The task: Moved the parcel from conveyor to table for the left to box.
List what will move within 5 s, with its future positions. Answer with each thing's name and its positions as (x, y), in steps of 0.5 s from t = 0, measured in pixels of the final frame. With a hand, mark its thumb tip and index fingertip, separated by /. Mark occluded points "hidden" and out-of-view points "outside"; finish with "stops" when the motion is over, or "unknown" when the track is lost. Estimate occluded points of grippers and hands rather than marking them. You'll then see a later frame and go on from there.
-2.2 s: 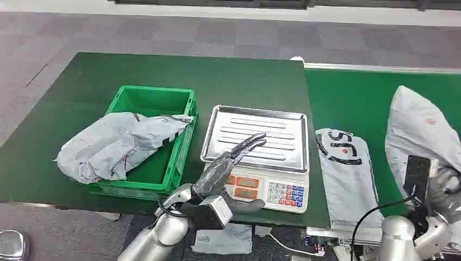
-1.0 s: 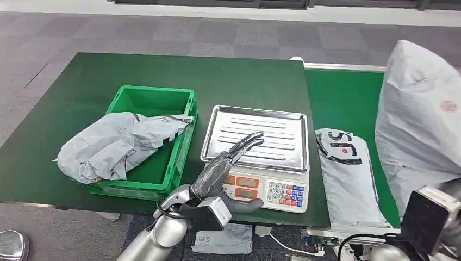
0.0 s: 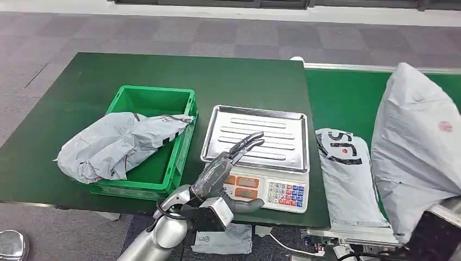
grey plastic parcel with red stamp: (419, 151) (421, 152) (423, 153) (425, 154) (414, 157) (408, 158) (407, 159) (406, 159) (406, 159) (403, 160) (398, 161)
left robot hand: (263, 203)/(263, 133) (264, 202)/(264, 132) (265, 202)/(264, 131) (266, 201)/(265, 130) (264, 200)/(260, 124) stops
right robot hand: (444, 202)/(460, 192) (447, 204)/(460, 194) (449, 207)/(460, 196) (452, 209)/(460, 198) (443, 201)/(457, 192) (439, 198)/(456, 190) (438, 197)/(455, 189) (437, 197)/(454, 189) (437, 196)/(453, 188) (433, 195)/(450, 188) (429, 194)/(446, 186)

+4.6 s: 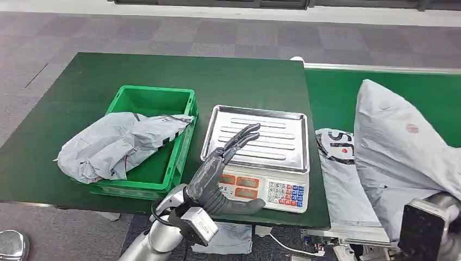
grey plastic parcel with red stamp: (402, 161) (398, 162) (394, 162) (388, 164) (384, 164) stops
right robot hand: (432, 195)/(449, 187) (428, 193)/(445, 186) (423, 192)/(442, 185) (418, 190)/(439, 183) (415, 189)/(435, 182) stops

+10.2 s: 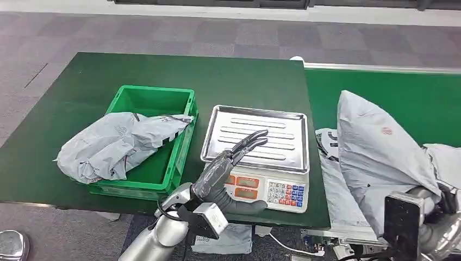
grey plastic parcel with red stamp: (383, 164) (378, 158) (364, 144) (299, 132) (265, 140) stops
left robot hand: (267, 205)/(267, 131) (268, 207)/(269, 132) (270, 209)/(274, 134) (277, 213)/(285, 139) (278, 212)/(288, 138) (277, 213)/(287, 139) (276, 214)/(286, 141) (278, 206)/(289, 137) (284, 186)/(298, 125) (281, 171)/(301, 118) (276, 165)/(294, 121)
right robot hand: (413, 189)/(434, 182) (407, 180)/(425, 172) (391, 158)/(403, 149) (324, 135)/(331, 124) (290, 143)/(298, 124) (308, 149)/(343, 121) (327, 154)/(389, 118) (343, 158)/(425, 117) (357, 158)/(449, 117) (357, 149)/(458, 103) (349, 141)/(451, 91)

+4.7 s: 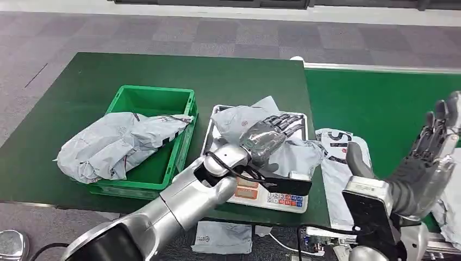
grey plastic parcel with red stamp: (267, 141) (267, 141) (266, 141) (270, 141) (291, 130) (295, 102) (259, 100) (223, 98) (192, 104) (169, 119) (157, 127)
left robot hand: (277, 167)/(300, 116) (275, 164)/(291, 125) (272, 162)/(283, 135) (274, 159)/(281, 142) (291, 144)/(291, 115) (286, 120)/(277, 91) (258, 114)/(249, 86) (231, 109)/(222, 82) (204, 110)/(196, 85) (182, 123)/(174, 99) (171, 132)/(161, 108)
right robot hand: (352, 143)/(457, 93) (347, 139)/(447, 89) (343, 135)/(439, 87) (341, 135)/(433, 88) (336, 138)/(425, 90) (338, 138)/(430, 93) (338, 140)/(427, 94) (337, 142)/(425, 96) (340, 146)/(427, 102) (348, 153)/(438, 112) (354, 159)/(446, 118)

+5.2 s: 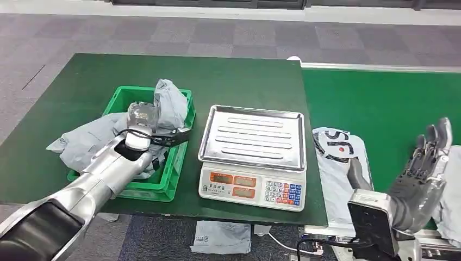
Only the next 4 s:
left robot hand: (171, 133)/(160, 108) (196, 125)/(189, 70) (206, 147)/(176, 79) (221, 166)/(203, 99) (234, 183)/(223, 115) (239, 190)/(227, 120) (241, 191)/(224, 120) (237, 195)/(218, 126) (238, 197)/(220, 128)
right robot hand: (354, 159)/(445, 118) (355, 165)/(447, 125) (357, 167)/(449, 128) (359, 167)/(450, 129) (359, 170)/(451, 133) (368, 173)/(455, 146) (383, 177)/(460, 164) stops

